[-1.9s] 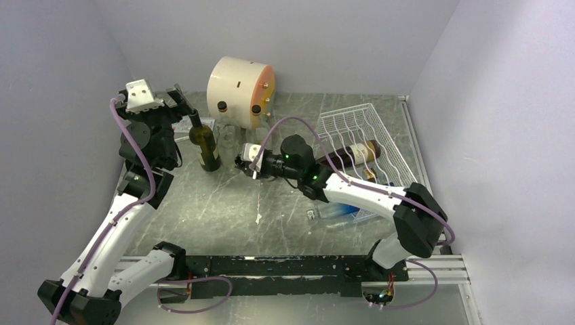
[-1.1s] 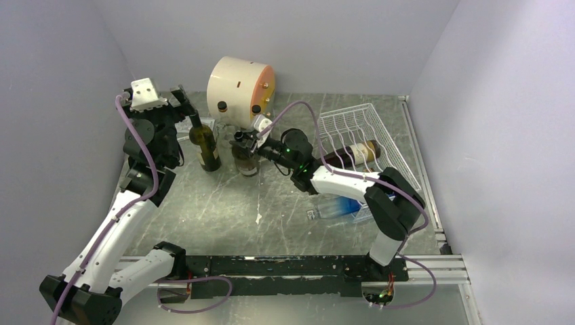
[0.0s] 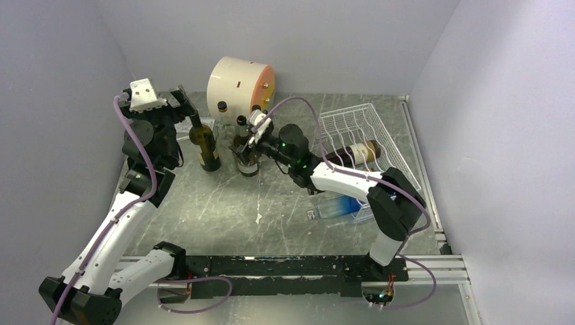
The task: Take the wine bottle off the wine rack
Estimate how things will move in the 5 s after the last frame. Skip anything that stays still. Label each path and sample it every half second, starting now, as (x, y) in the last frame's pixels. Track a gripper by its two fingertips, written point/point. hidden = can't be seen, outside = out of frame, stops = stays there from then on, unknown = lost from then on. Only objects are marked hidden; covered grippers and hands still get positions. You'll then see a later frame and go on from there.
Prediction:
brown wine bottle with gold foil: (347, 156) (347, 156) (347, 156) (347, 156) (347, 156) (347, 156) (345, 157) (334, 161) (312, 170) (290, 182) (256, 190)
robot's left gripper: (147, 93)/(181, 84) (146, 94)/(179, 85) (145, 93)/(179, 84) (140, 93)/(173, 83) (138, 93)/(172, 83) (139, 93)/(172, 83) (139, 93)/(172, 83) (141, 93)/(174, 83) (142, 94)/(175, 83) (142, 93)/(175, 83) (133, 94)/(167, 83)
robot's right gripper: (229, 145)/(245, 123) (252, 147)/(267, 119) (305, 162)/(321, 139) (306, 168)/(311, 150) (308, 178)/(309, 164) (309, 173)/(309, 160) (310, 166)/(309, 158) (302, 172)/(301, 165) (282, 183)/(281, 175) (259, 199)/(257, 191) (226, 200)/(227, 191)

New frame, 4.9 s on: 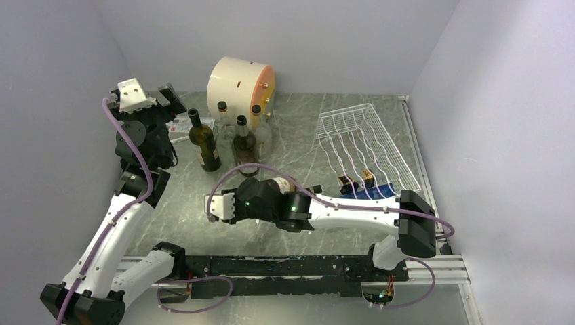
brown wine bottle with gold foil: (261, 191) (230, 183) (217, 168) (213, 164) stops
robot's left gripper: (135, 94)/(168, 83) (125, 95)/(159, 82) (120, 96)/(154, 82) (122, 96)/(156, 82) (125, 95)/(158, 83) (126, 96)/(159, 83) (128, 96)/(161, 84) (129, 96)/(162, 84) (132, 96)/(165, 84) stops
robot's right gripper: (229, 202)/(229, 192) (202, 172)/(205, 163) (194, 148)/(199, 140) (193, 143)/(198, 136) (194, 143)/(205, 128) (192, 137)/(207, 116) (237, 152)/(254, 121) (296, 182)/(299, 155) (307, 196)/(307, 173) (310, 197)/(307, 176) (313, 194)/(311, 178)

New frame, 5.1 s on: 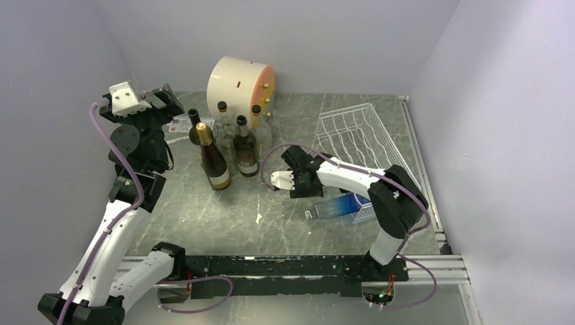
clear square bottle with gold label: (347, 182) (337, 183) (317, 185) hidden hidden (256, 175) (248, 168) stops
robot's right gripper: (313, 191)/(311, 178) (306, 191)/(305, 184) (286, 194)/(284, 187) (260, 185)/(260, 177) (247, 181)/(249, 173) (234, 170)/(237, 161) (231, 150)/(236, 144) (229, 145)/(234, 139) (222, 143)/(237, 126) (264, 127)/(291, 107) (351, 114)/(388, 111)

